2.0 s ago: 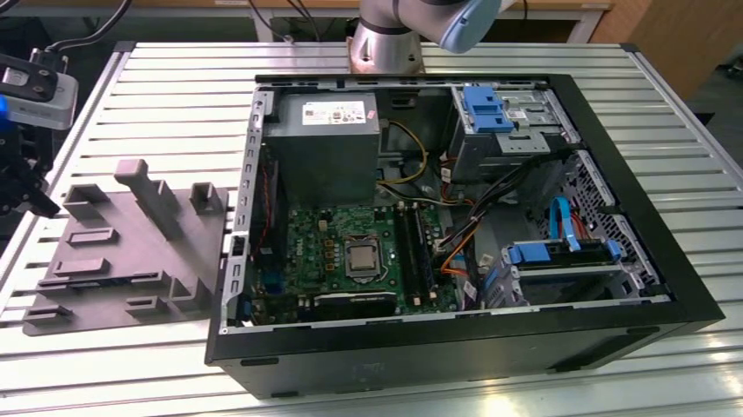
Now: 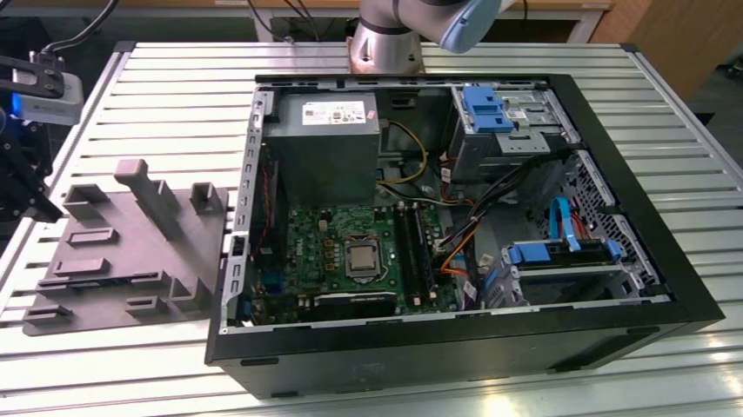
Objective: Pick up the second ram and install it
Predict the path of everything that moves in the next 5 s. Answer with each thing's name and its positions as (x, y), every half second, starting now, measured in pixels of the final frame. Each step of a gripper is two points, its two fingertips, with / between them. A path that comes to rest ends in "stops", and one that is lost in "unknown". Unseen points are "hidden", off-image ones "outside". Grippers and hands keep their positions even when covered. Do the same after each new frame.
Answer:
gripper: (51, 224)/(51, 224) (51, 225)/(51, 226) (52, 227)/(52, 228) (53, 229)/(52, 229) (53, 229)/(53, 230) (53, 232)/(53, 233) (54, 235)/(54, 235) (55, 237)/(55, 237) stops

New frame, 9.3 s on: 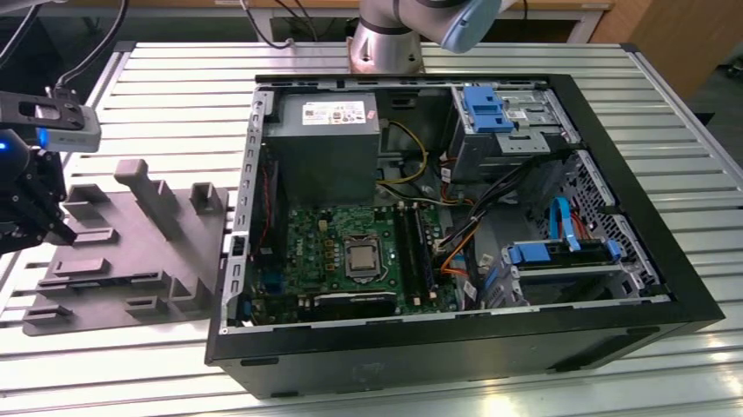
gripper: (66, 246)/(66, 247) (67, 247)/(67, 247) (68, 248)/(68, 248) (70, 249)/(69, 249) (71, 250)/(71, 251) (72, 251)/(72, 252) (72, 253)/(72, 253) (72, 254)/(72, 255) (72, 256)/(72, 256) stops

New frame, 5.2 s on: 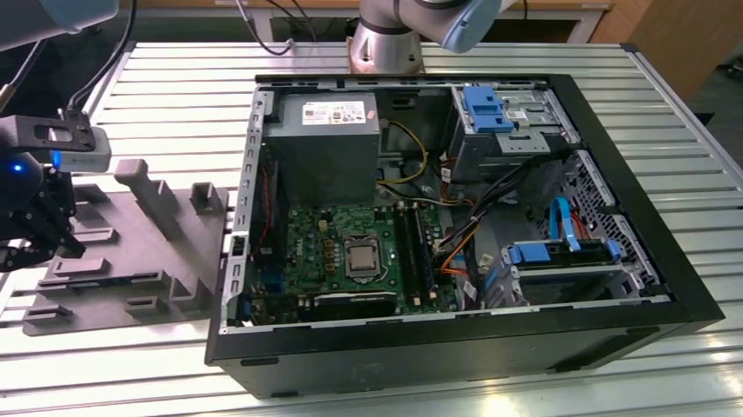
gripper: (76, 259)/(76, 259) (77, 260)/(77, 260) (78, 260)/(77, 261) (79, 261)/(78, 262) (79, 263)/(79, 263) (79, 265)/(79, 266) (79, 268)/(79, 269) (79, 270)/(79, 271) (79, 270)/(79, 271) (79, 270)/(79, 271) (83, 263)/(76, 278)

